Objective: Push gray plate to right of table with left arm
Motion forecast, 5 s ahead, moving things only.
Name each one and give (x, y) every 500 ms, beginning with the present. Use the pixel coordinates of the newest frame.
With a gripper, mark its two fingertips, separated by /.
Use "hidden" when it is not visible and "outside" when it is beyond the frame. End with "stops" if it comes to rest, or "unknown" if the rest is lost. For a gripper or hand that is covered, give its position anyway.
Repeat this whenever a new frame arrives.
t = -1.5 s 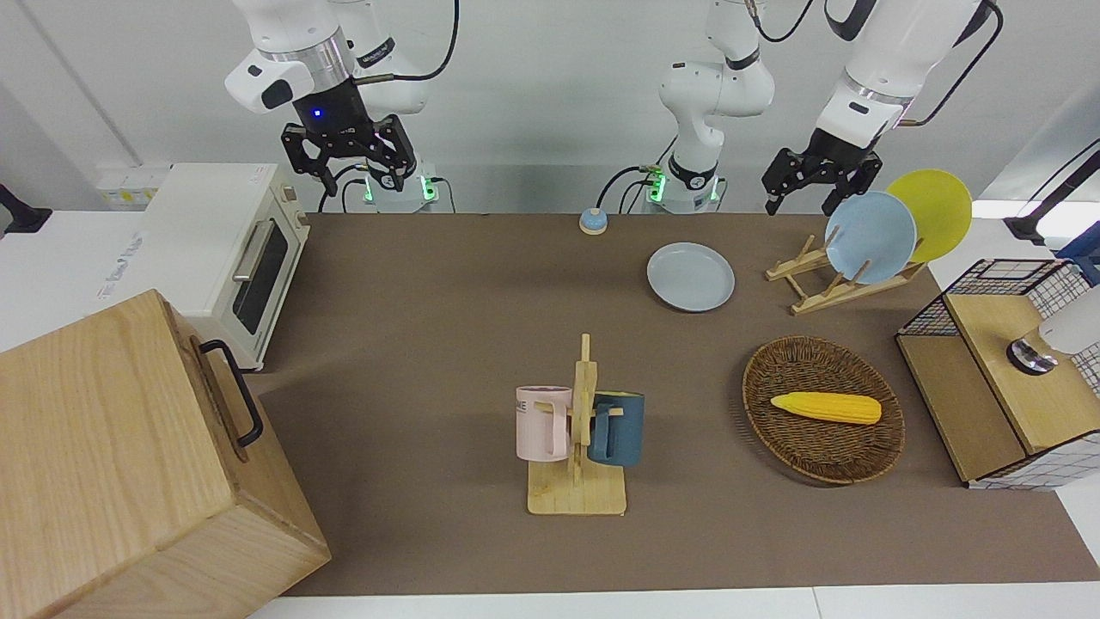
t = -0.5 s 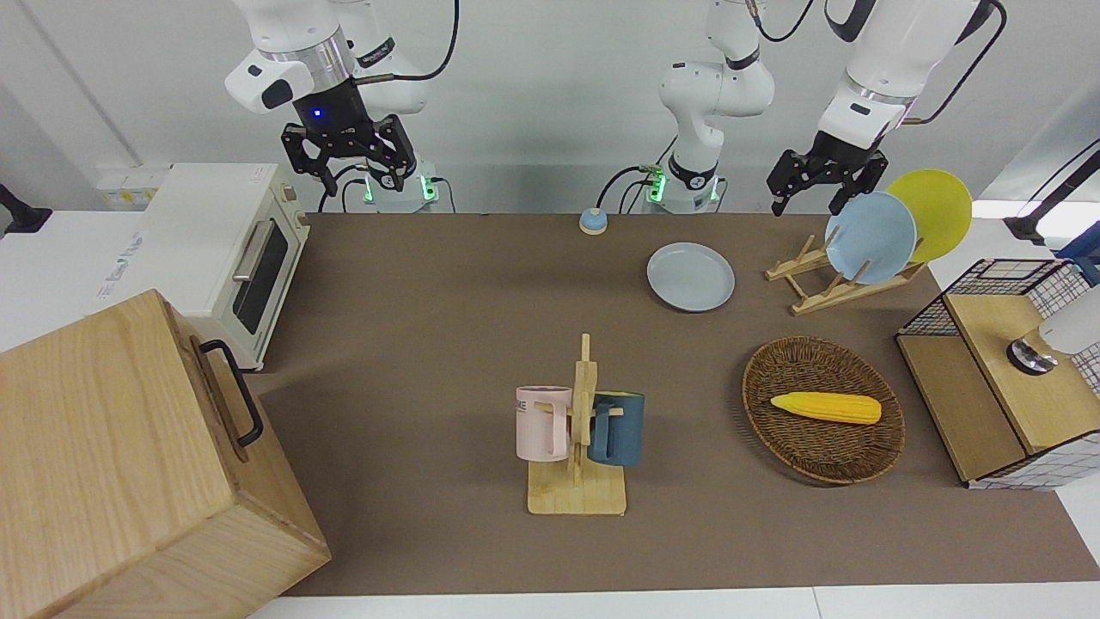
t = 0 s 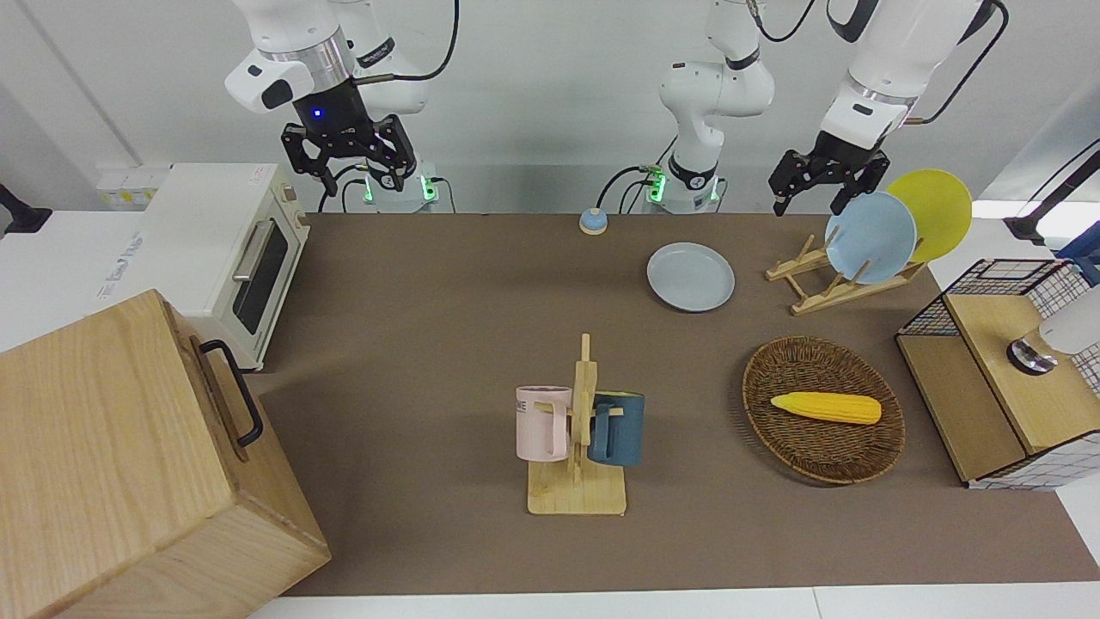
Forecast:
gray plate: (691, 277) (691, 277) (691, 277) (691, 277) (691, 277) (691, 277) (691, 277) (689, 277) (688, 281) (684, 284) (665, 284)
right gripper: (779, 215)/(835, 213) (764, 225)/(811, 222) (750, 236)/(786, 230) (737, 247)/(763, 240) (724, 260)/(748, 254) (716, 274)/(738, 269) (713, 277)/(731, 273) (718, 275)/(722, 275) (721, 275)/(725, 274) (719, 275)/(722, 274) (700, 277)/(703, 275)

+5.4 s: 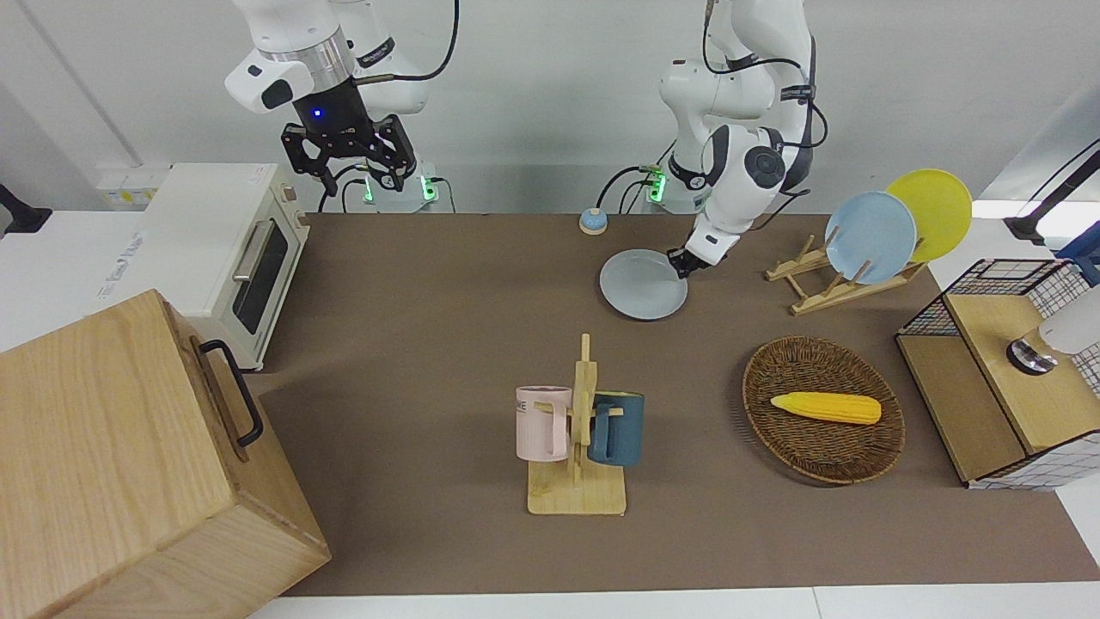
gray plate: (643, 284) (615, 286) (588, 287) (564, 289) (540, 290) (517, 289) (501, 289) (494, 288) stops
right gripper: (679, 277)/(682, 275) (651, 277)/(655, 275) (624, 279)/(628, 277) (602, 280)/(605, 279) (578, 280)/(581, 278) (555, 278)/(558, 277) (538, 277)/(543, 277) (526, 279)/(538, 277) (518, 280)/(538, 277) (535, 281)/(567, 277) (552, 282)/(596, 277)

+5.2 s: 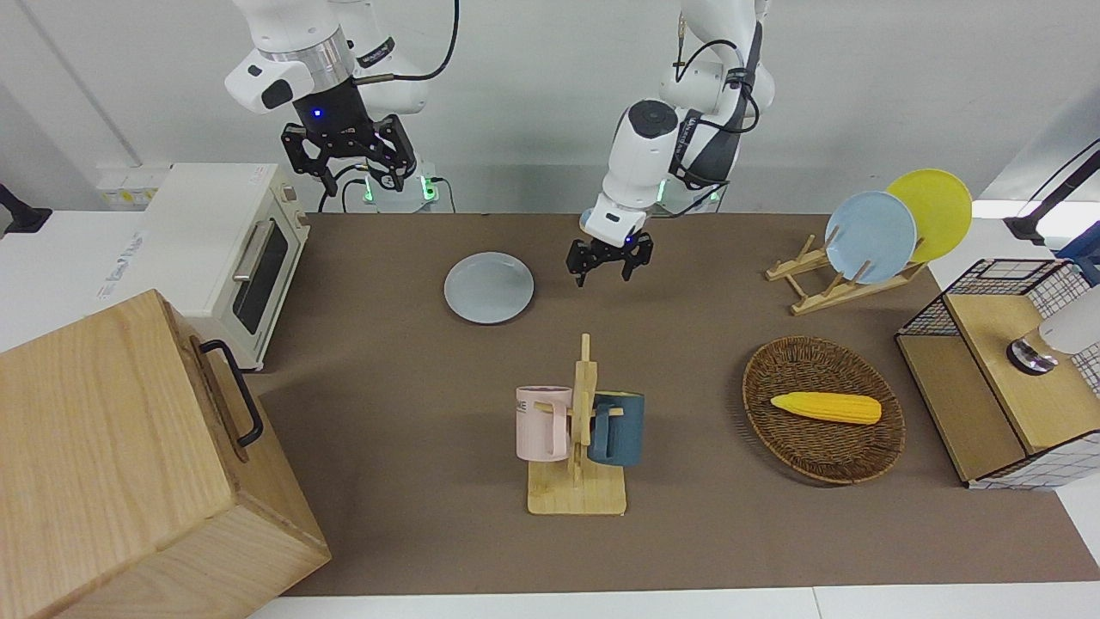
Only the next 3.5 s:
right gripper: (579, 285)/(626, 280) (631, 299)/(678, 291) (665, 298)/(711, 290) (710, 293)/(756, 283) (735, 285)/(783, 275) (767, 257)/(817, 248) (791, 233)/(842, 226) (791, 225)/(844, 218)

